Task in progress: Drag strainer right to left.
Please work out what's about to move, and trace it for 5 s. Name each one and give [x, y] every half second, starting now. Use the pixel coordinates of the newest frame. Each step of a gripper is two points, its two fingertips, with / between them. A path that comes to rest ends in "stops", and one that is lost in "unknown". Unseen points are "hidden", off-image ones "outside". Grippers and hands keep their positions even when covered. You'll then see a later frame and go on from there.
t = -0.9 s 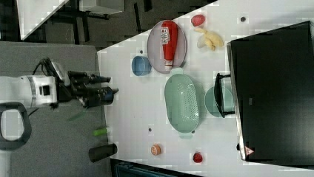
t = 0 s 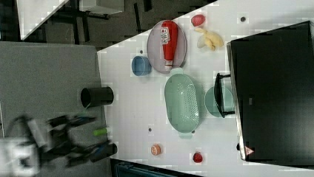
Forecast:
green oval strainer: [183, 103] [183, 103] [183, 104] [183, 105] [181, 106] [173, 106] [165, 106] [157, 106] [148, 103] [139, 101] [130, 107]
robot gripper: [96, 119]/[110, 142] [152, 111]/[161, 132] [180, 106]/[185, 126] [184, 104]/[189, 123] [187, 102]/[190, 120] [177, 101]/[179, 118] [166, 100]/[169, 117] [156, 99]/[159, 116] [146, 96]/[148, 113] [137, 94]/[138, 109] [131, 100]/[132, 115]

